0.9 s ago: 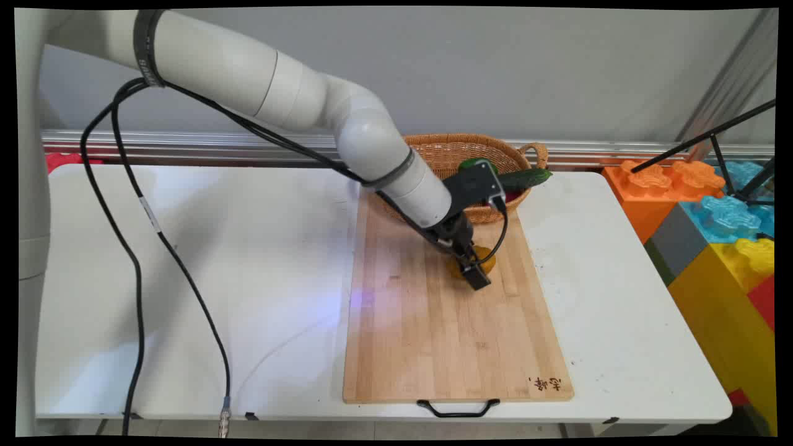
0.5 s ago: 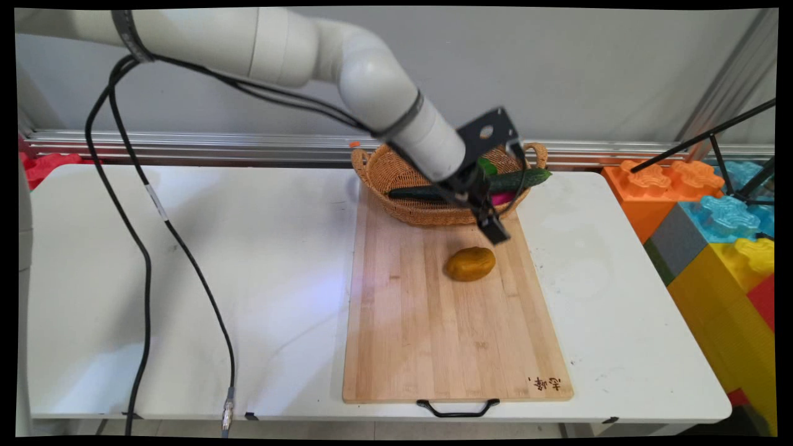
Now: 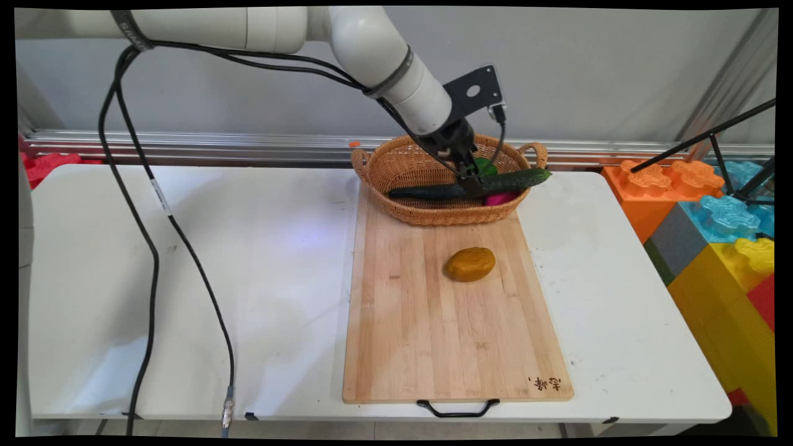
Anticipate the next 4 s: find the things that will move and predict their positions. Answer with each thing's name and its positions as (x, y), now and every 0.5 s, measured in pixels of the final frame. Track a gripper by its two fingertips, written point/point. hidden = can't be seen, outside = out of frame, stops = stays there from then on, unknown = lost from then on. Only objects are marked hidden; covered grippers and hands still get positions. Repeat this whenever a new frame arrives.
long green cucumber: (472, 187) (472, 187) (472, 187) (473, 186) (482, 181) (511, 179) (504, 233) (485, 284) (480, 305)
black robot gripper: (476, 193)/(468, 170) (451, 194)/(447, 173) (442, 202)/(440, 183) (441, 198)/(440, 185) (449, 192)/(447, 180) (475, 195)/(472, 182) (457, 247)/(457, 230) (438, 297)/(440, 279) (432, 323)/(436, 296)

